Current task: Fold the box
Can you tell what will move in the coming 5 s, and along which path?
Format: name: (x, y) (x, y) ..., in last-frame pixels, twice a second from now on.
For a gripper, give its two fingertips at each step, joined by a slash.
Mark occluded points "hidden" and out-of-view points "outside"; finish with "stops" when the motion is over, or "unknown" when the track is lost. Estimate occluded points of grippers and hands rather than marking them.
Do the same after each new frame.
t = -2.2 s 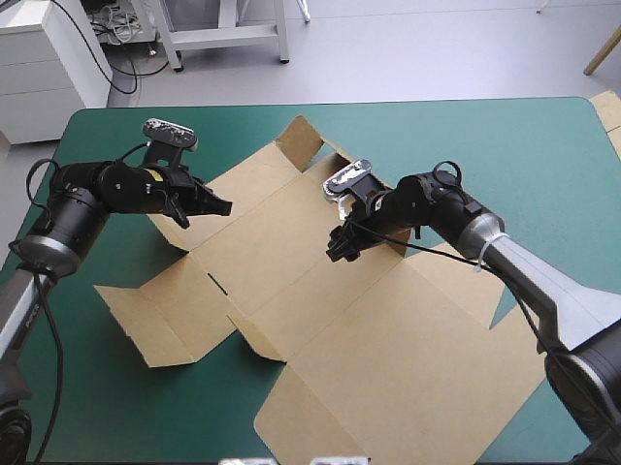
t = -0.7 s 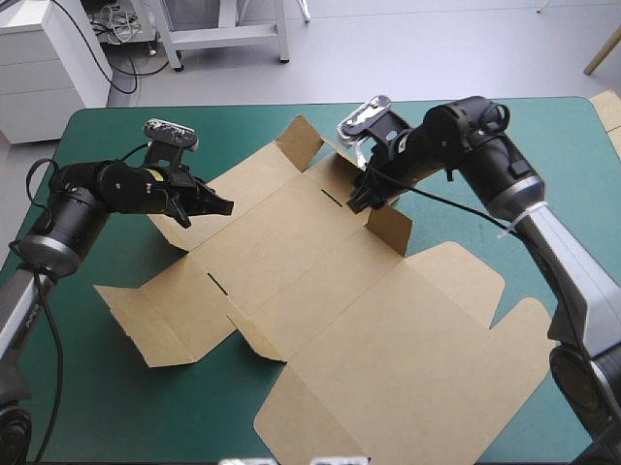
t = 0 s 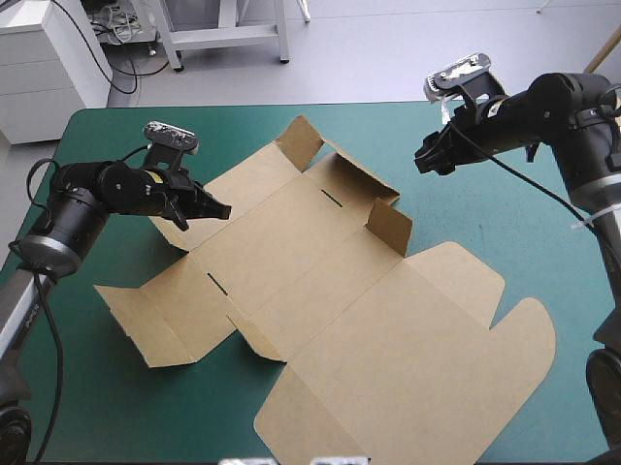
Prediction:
brown cardboard box: (340, 304) (340, 304) (340, 304) (339, 303) (339, 303) (339, 300) (334, 298) (328, 299) stops
left gripper: (231, 207)/(228, 218) (231, 207)/(228, 218) (231, 208)/(228, 219) (231, 209)/(228, 219) (231, 209)/(228, 220) (206, 206)/(204, 217) (173, 202)/(171, 214) stops
right gripper: (417, 166)/(440, 171) (398, 175)/(419, 181) (370, 203)/(388, 208) (370, 212)/(388, 216) (371, 221)/(387, 224) (368, 216)/(380, 214) (348, 206)/(352, 198) (327, 211)/(328, 203) (324, 216)/(325, 202) (327, 203)/(331, 181) (349, 174)/(355, 157)

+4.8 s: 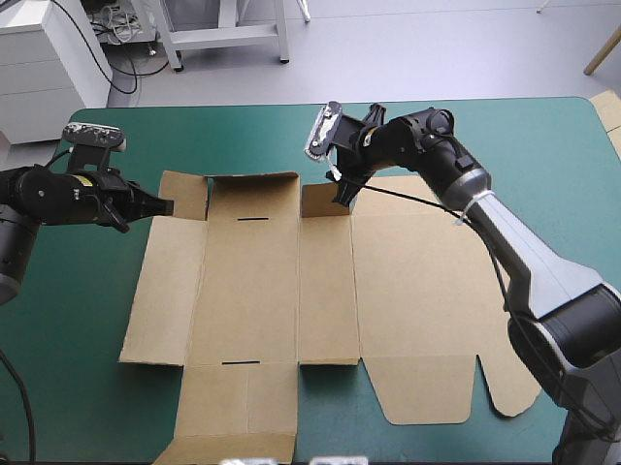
left gripper: (174, 201)/(173, 214) (164, 205)/(163, 217) (155, 208)/(154, 220) (122, 219)/(121, 233) (88, 246)/(84, 267) (92, 274)/(86, 298) (126, 288)/(91, 318) (157, 290)/(124, 313) (188, 298)/(155, 311) (186, 298)/(163, 307) (184, 298)/(171, 303)
right gripper: (333, 179)/(340, 158) (384, 164)/(389, 155) (435, 148)/(438, 152) (463, 148)/(465, 159) (458, 196)/(461, 208) (458, 233)/(462, 245) stops

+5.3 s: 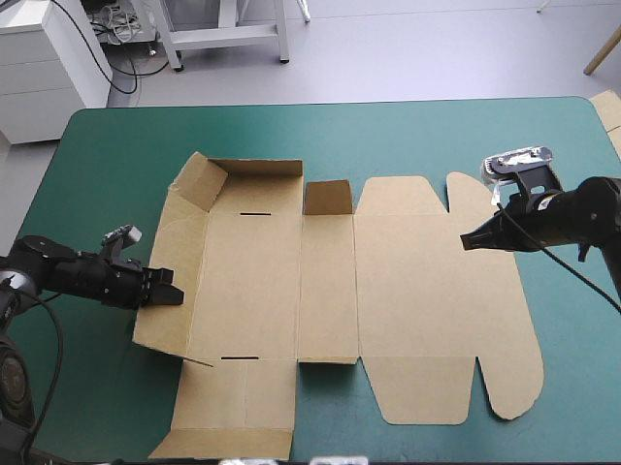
brown cardboard box: (331, 298) (336, 286) (342, 288) (347, 306) (343, 316) (340, 317) (337, 317) stops
left gripper: (183, 297)/(176, 301) (206, 248)/(199, 250) (242, 218)/(238, 216) (279, 227)/(277, 220) (281, 250)/(281, 242) (285, 261)/(285, 253) (289, 272)/(289, 264) (290, 276)/(290, 268) stops
right gripper: (461, 236)/(465, 249) (478, 252)/(488, 258) (489, 263)/(502, 264) (490, 263)/(503, 264) (489, 259)/(504, 261) (489, 248)/(504, 241) (490, 238)/(504, 221) (482, 185)/(497, 182) (460, 127)/(476, 140) (440, 124)/(451, 139) (438, 155)/(448, 171)

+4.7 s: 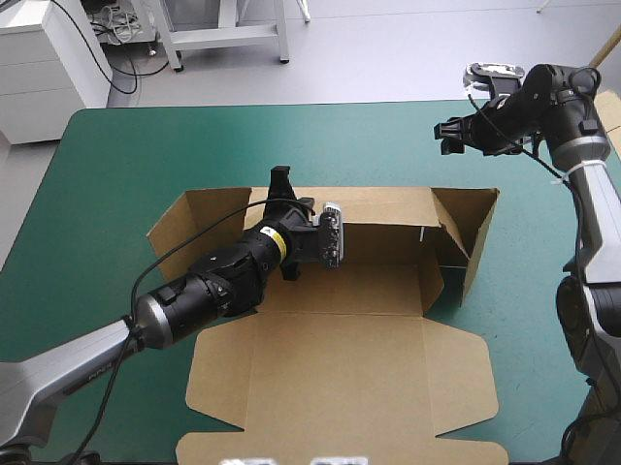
brown cardboard box: (336, 318) (333, 319) (331, 321) (329, 322) (328, 323) (328, 323) (326, 323) (323, 323) (326, 328) (334, 333) (339, 333)
left gripper: (290, 277)/(290, 269) (290, 277)/(290, 269) (289, 277)/(289, 269) (289, 277)/(289, 269) (289, 277)/(289, 269) (289, 277)/(289, 269) (288, 277)/(288, 269) (288, 286)/(291, 241) (305, 307)/(310, 217) (332, 327)/(338, 246) (320, 298)/(324, 250)
right gripper: (435, 132)/(442, 147) (440, 171)/(451, 186) (445, 210)/(460, 224) (440, 250)/(456, 263) (436, 269)/(455, 286) (423, 276)/(446, 292) (405, 272)/(426, 284) (405, 273)/(419, 278) (406, 275)/(419, 277) (409, 277)/(422, 276) (412, 277)/(425, 276)

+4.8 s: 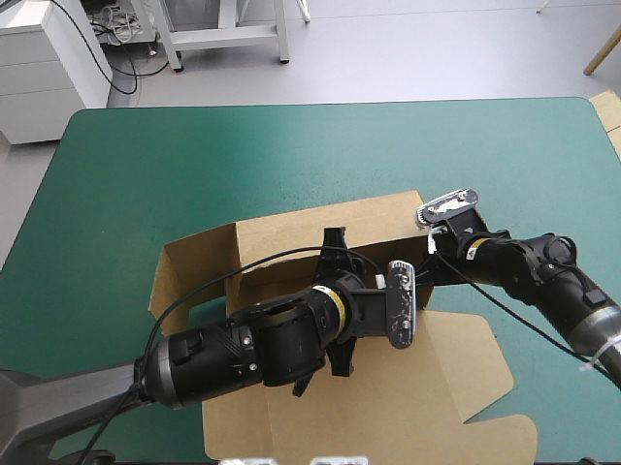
brown cardboard box: (337, 333) (342, 333) (348, 331) (351, 325) (351, 321) (352, 317) (364, 311) (369, 310) (369, 310) (370, 312) (374, 316)
left gripper: (343, 334)/(352, 265) (293, 256)/(291, 232) (238, 189)/(230, 200) (185, 170)/(180, 182) (180, 193)/(176, 205) (175, 215)/(171, 228) stops
right gripper: (411, 276)/(424, 275) (413, 279)/(426, 277) (417, 279)/(430, 277) (425, 268)/(437, 267) (416, 255)/(429, 255) (405, 238)/(419, 239) (404, 197)/(423, 202) (419, 179)/(442, 188) (419, 181)/(442, 190) (402, 189)/(425, 198) (395, 197)/(420, 206)

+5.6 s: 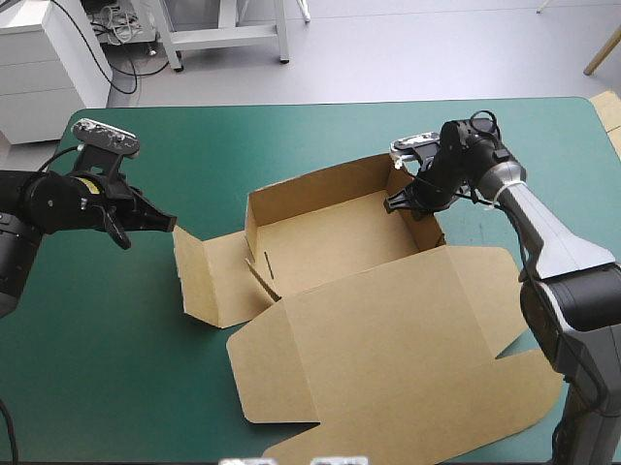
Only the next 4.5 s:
brown cardboard box: (377, 321) (392, 307) (409, 255) (400, 250) (381, 250) (380, 250) (388, 247) (415, 231) (417, 217) (415, 201)
left gripper: (177, 218)/(172, 231) (177, 211)/(174, 225) (147, 200)/(146, 213) (123, 211)/(122, 223) (153, 218)/(153, 227) (186, 219)/(186, 227) (222, 210)/(222, 217) (261, 175)/(261, 183) (285, 159)/(285, 168) (312, 136)/(312, 144)
right gripper: (387, 205)/(414, 214) (410, 190)/(435, 196) (469, 160)/(482, 161) (474, 161)/(486, 161) (468, 159)/(480, 159) (467, 159)/(479, 159) (467, 160)/(478, 160) (473, 147)/(485, 148) (456, 137)/(470, 138) (449, 126)/(463, 127)

